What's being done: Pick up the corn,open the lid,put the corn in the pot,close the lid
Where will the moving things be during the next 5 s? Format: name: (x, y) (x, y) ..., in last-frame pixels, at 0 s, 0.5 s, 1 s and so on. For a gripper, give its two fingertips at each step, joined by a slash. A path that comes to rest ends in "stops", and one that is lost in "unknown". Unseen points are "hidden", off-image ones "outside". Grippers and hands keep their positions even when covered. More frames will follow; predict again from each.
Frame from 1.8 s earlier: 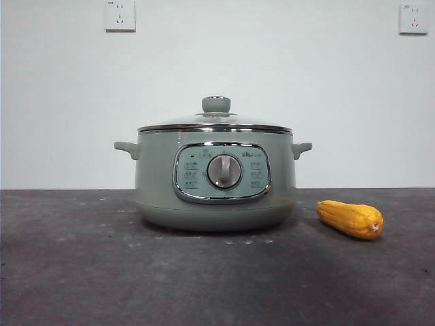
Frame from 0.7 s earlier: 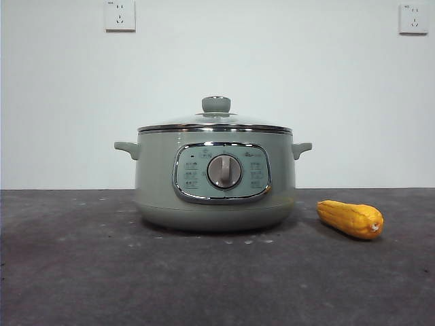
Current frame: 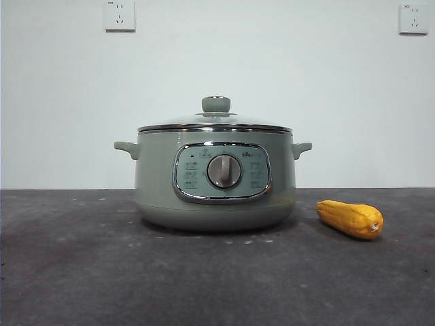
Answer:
yellow corn cob: (351, 219) (351, 219) (351, 219) (365, 158) (402, 33) (406, 11) (409, 6) (407, 3) (406, 3) (369, 13) (281, 25)
glass lid with green knob: (215, 118) (215, 118) (215, 118) (215, 118) (215, 118) (215, 118) (215, 118) (215, 118) (214, 117) (162, 24) (94, 12)
left gripper: outside outside outside outside outside (164, 44)/(204, 19) (195, 107)/(234, 98) (204, 111)/(233, 108) (203, 110)/(231, 107) outside outside
right gripper: outside (324, 201)/(384, 206) (336, 213)/(374, 212) (356, 158)/(382, 153) (399, 29)/(430, 27) outside outside outside outside (352, 7)/(390, 15) (275, 19)/(302, 26)

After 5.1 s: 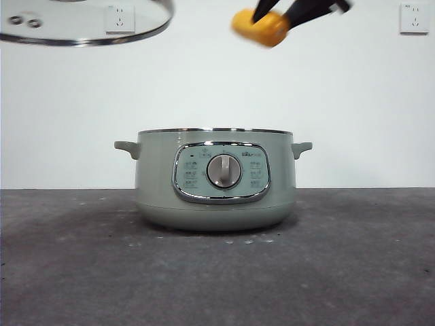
glass lid with green knob: (79, 14) (35, 1) (32, 1) (38, 3) (63, 10) (130, 34) (193, 73) (210, 98) (213, 111) (215, 118) (214, 118)
left gripper: outside outside outside outside outside outside (179, 57)/(210, 51) (197, 86)/(226, 81) (201, 101)/(229, 98) (205, 110)/(232, 107) (203, 111)/(231, 109)
right gripper: (254, 22)/(279, 29) (206, 141)/(224, 143) (202, 152)/(225, 157) (199, 83)/(239, 98) (197, 42)/(247, 63) outside outside outside outside outside outside

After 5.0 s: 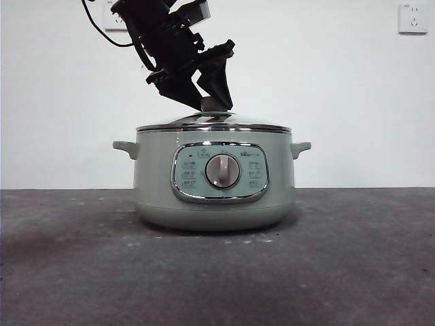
left gripper: (203, 111)/(231, 109) (202, 111)/(231, 109) (200, 111)/(233, 106) (169, 52)/(207, 38) outside outside outside outside outside outside outside

